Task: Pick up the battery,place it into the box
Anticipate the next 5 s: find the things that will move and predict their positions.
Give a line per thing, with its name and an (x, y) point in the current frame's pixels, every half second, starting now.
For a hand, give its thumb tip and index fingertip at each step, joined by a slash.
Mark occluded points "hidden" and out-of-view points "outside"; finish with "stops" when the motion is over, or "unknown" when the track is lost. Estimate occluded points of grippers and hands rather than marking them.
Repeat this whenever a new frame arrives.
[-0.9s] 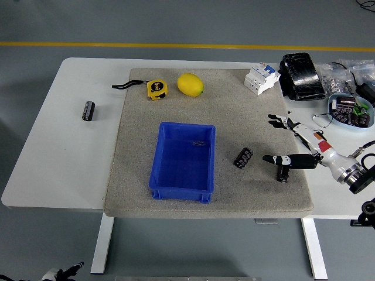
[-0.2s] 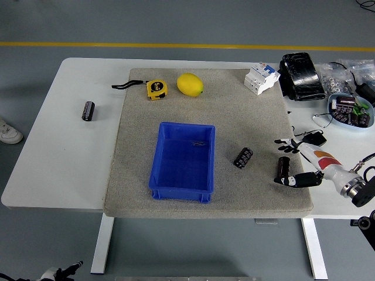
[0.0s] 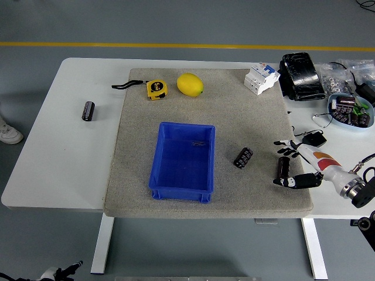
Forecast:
black cylindrical battery: (283, 169) (283, 169) (284, 172) (284, 171) (272, 148) (222, 134) (195, 151) (190, 163) (181, 162) (178, 161) (184, 162)
right robot hand: (273, 181)/(274, 143) (274, 183)/(274, 147) (277, 184)/(275, 152) (277, 186)/(274, 152) (267, 163)/(261, 128) (220, 151)/(205, 116) (217, 152)/(203, 118) (228, 152)/(220, 120) (233, 162)/(229, 130) (235, 167)/(233, 138) (237, 169)/(237, 142)

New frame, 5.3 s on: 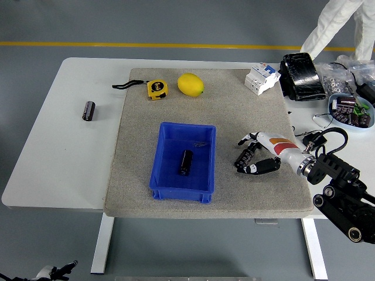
black cylindrical battery: (186, 162) (183, 162) (184, 162) (185, 163) (189, 163) (175, 161) (180, 161) stops
black cylindrical battery: (244, 159) (244, 157) (243, 148) (217, 141) (184, 139) (186, 147) (194, 171) stops
right robot hand: (237, 170)/(238, 144) (239, 165)/(245, 147) (238, 155)/(245, 139) (212, 149)/(218, 130) (179, 149)/(182, 124) (179, 152)/(177, 125) (185, 153)/(176, 119) (190, 152)/(181, 116) (206, 142)/(203, 101) (256, 117)/(253, 80) (313, 96)/(298, 83)

